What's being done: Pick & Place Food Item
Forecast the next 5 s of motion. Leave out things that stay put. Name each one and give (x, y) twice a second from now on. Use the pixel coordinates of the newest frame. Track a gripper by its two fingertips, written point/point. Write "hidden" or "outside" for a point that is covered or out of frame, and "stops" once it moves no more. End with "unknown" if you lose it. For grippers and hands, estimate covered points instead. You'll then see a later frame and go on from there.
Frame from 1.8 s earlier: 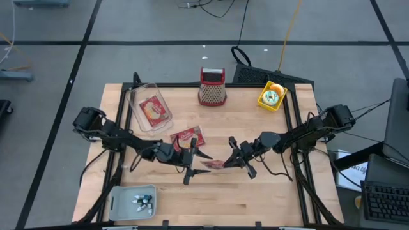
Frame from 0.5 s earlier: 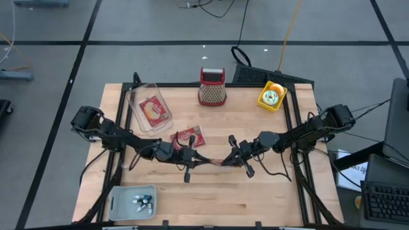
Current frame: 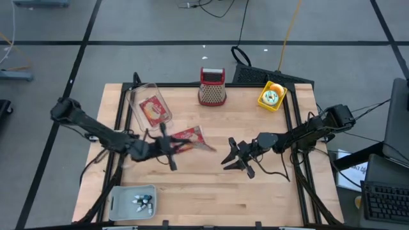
red food packet: (201, 146) (174, 116) (154, 103) (147, 102) (148, 106) (151, 108) stops
robot's left gripper: (191, 141)/(191, 141) (164, 114)/(164, 114) (144, 95)/(144, 95) (141, 97)/(141, 97) (147, 102)/(147, 102) (153, 108)/(153, 108) (153, 108)/(157, 111) (162, 110)/(168, 115) (174, 117)/(177, 122) (183, 132)/(186, 138) (192, 134)/(193, 141)
robot's right gripper: (223, 168)/(221, 164) (223, 168)/(221, 164) (223, 168)/(221, 164) (223, 167)/(221, 163) (222, 167)/(221, 163) (222, 167)/(221, 163) (223, 167)/(221, 163) (223, 167)/(221, 163) (223, 167)/(221, 163) (223, 167)/(221, 163) (217, 158)/(217, 152)

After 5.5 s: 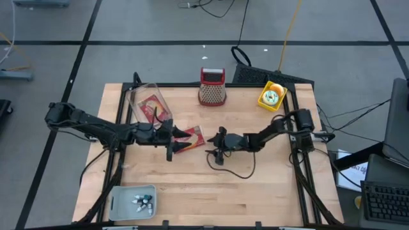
red food packet: (187, 139) (187, 139) (187, 139) (197, 148) (207, 157) (220, 190) (229, 195) (227, 197) (227, 196) (228, 195) (226, 193)
robot's left gripper: (191, 135)/(192, 144) (191, 137)/(191, 145) (191, 137)/(191, 145) (190, 136)/(192, 142) (195, 139)/(196, 146) (209, 152)/(208, 158) (217, 167)/(212, 174) (217, 174)/(212, 183) (221, 175)/(216, 184) (222, 179)/(218, 185) (221, 181)/(220, 182)
robot's right gripper: (206, 151)/(207, 142) (205, 143)/(206, 138) (205, 142)/(205, 141) (208, 151)/(208, 151) (212, 160)/(212, 160) (224, 188)/(224, 188) (233, 195)/(233, 195) (233, 195)/(233, 195) stops

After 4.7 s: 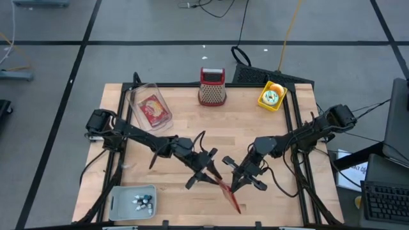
red food packet: (228, 195) (225, 191) (205, 158) (177, 128) (154, 106) (150, 102) (152, 106) (153, 105) (155, 109) (155, 111) (155, 113)
robot's left gripper: (222, 179)/(218, 184) (221, 176)/(221, 176) (204, 154)/(204, 154) (175, 118)/(175, 118) (148, 98)/(148, 98) (146, 95)/(146, 95) (147, 100)/(147, 100) (148, 98)/(148, 98) (152, 101)/(152, 101) (150, 108)/(150, 108) (150, 109)/(150, 109)
robot's right gripper: (231, 193)/(231, 193) (231, 192)/(231, 192) (230, 183)/(228, 182) (223, 165)/(221, 158) (230, 150)/(230, 143) (234, 146)/(235, 139) stops

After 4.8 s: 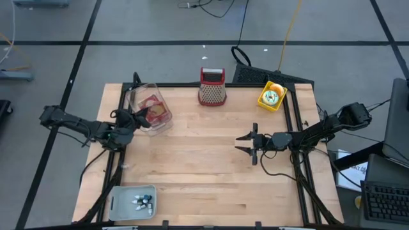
robot's left gripper: (148, 107)/(148, 107) (152, 111)/(152, 111) (152, 111)/(152, 111) (147, 110)/(147, 110) (143, 108)/(143, 108) (143, 110)/(146, 110) (139, 99)/(150, 103) (149, 109)/(155, 119) (151, 119)/(152, 131) (158, 128)/(158, 140) (161, 131)/(159, 143)
robot's right gripper: (235, 146)/(235, 140) (235, 146)/(235, 140) (235, 146)/(235, 140) (235, 146)/(235, 140) (235, 146)/(235, 140) (235, 146)/(235, 140) (235, 146)/(235, 140) (239, 143)/(239, 137) (250, 136)/(250, 130) (254, 137)/(255, 130) (258, 149)/(257, 142)

